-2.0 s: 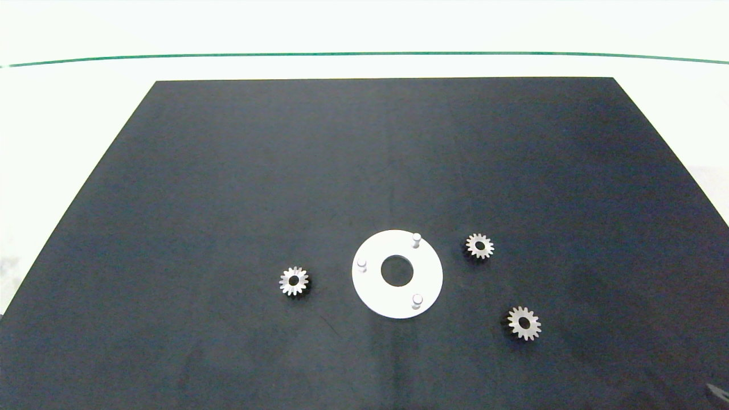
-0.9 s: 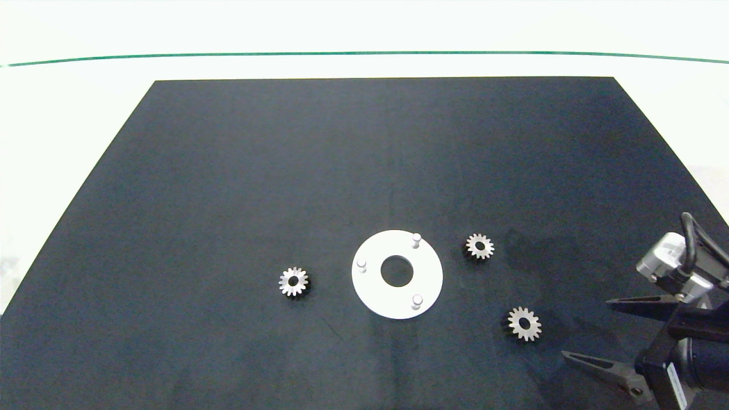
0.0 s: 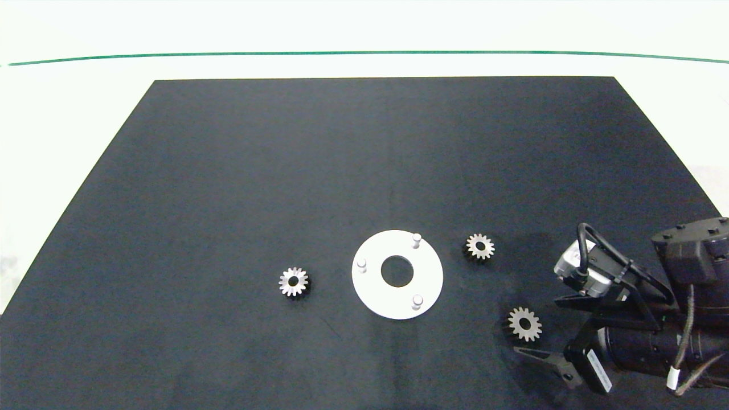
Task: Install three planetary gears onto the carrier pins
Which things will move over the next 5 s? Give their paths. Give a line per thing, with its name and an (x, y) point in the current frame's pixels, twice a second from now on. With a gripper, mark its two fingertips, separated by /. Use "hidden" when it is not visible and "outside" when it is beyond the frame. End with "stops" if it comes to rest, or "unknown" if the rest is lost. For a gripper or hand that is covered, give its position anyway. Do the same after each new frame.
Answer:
robot's right gripper: (516, 346)/(556, 299) (508, 338)/(541, 300) (506, 336)/(533, 305) (509, 330)/(529, 306) (511, 329)/(525, 312) (514, 327)/(523, 317) (518, 325)/(521, 322) (521, 326)/(521, 326) (530, 320)/(530, 320) (535, 313)/(535, 313) (517, 340)/(555, 289)

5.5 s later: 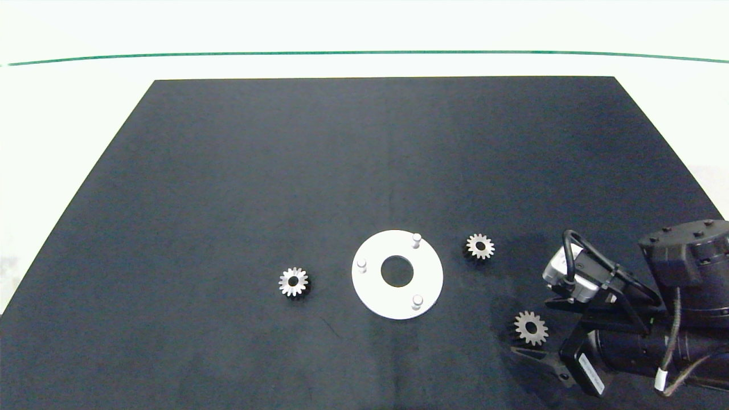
small silver gear: (530, 328) (530, 328) (530, 328) (530, 328) (530, 328) (530, 328) (530, 328) (530, 329) (530, 329) (530, 326) (530, 305)
robot's right gripper: (512, 348)/(549, 298) (510, 348)/(542, 304) (511, 343)/(538, 308) (510, 334)/(531, 307) (512, 332)/(527, 312) (516, 329)/(525, 316) (519, 327)/(524, 322) (522, 325)/(522, 325) (522, 324)/(522, 324) (522, 320)/(522, 320) (524, 303)/(524, 303)

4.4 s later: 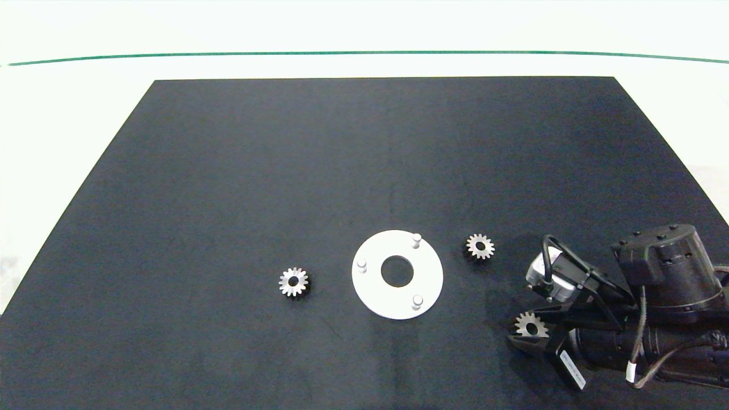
small silver gear: (530, 329) (530, 311) (523, 287) (480, 289) (441, 296) (423, 299) stops
robot's right gripper: (522, 322)/(522, 322) (524, 307)/(524, 307) (519, 280)/(519, 280) (478, 274)/(478, 274) (432, 293)/(432, 293) (414, 291)/(414, 291) (413, 293)/(413, 293) (415, 294)/(415, 294) (396, 323)/(432, 264) (399, 323)/(435, 264) (478, 293)/(521, 242)

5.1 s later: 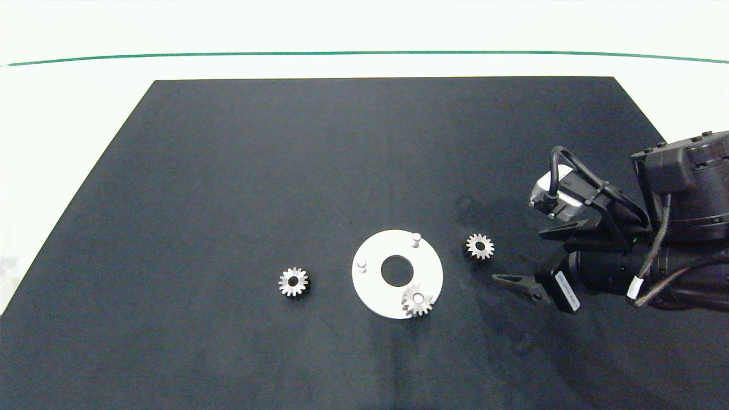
robot's right gripper: (495, 274)/(540, 232) (486, 257)/(530, 223) (470, 256)/(509, 224) (468, 258)/(500, 232) (467, 257)/(492, 235) (467, 252)/(486, 237) (469, 252)/(481, 242) (473, 251)/(479, 246) (476, 250)/(477, 249) (478, 250)/(478, 250) (481, 245)/(481, 245)

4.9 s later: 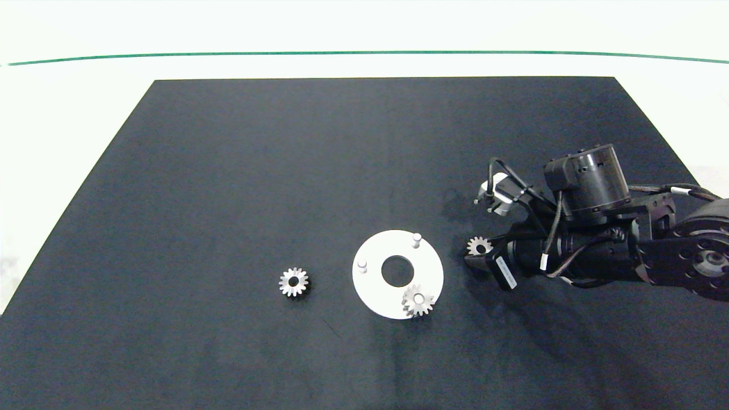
small silver gear: (480, 251) (485, 235) (461, 225) (444, 223) (433, 226) (424, 230) (421, 232) (419, 233) stops
robot's right gripper: (479, 249)/(479, 249) (483, 232)/(483, 232) (458, 215)/(458, 215) (437, 218)/(437, 218) (426, 220)/(426, 220) (422, 226)/(422, 226) (420, 229)/(420, 229) (420, 231)/(420, 231) (417, 228)/(417, 228) (395, 251)/(434, 210) (400, 250)/(439, 210)

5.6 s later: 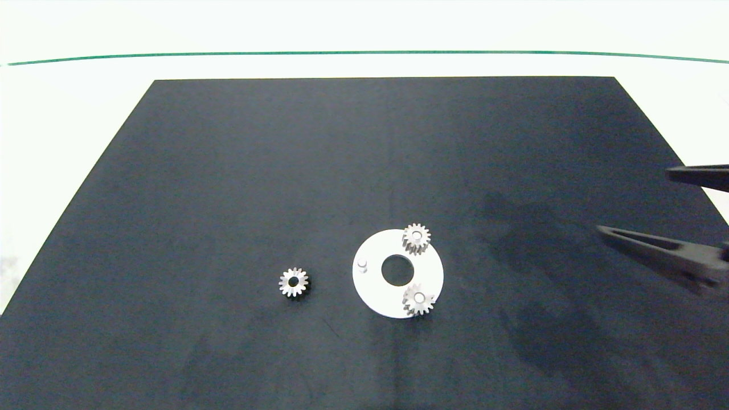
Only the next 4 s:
robot's left gripper: outside (1, 366)/outside (124, 323)/(189, 372) (178, 281)/(238, 320) (235, 262)/(291, 299) (269, 271)/(321, 308) (277, 271)/(322, 302) (279, 273)/(316, 299) (283, 275)/(312, 296)
robot's right gripper: (609, 228)/(679, 172) outside stops

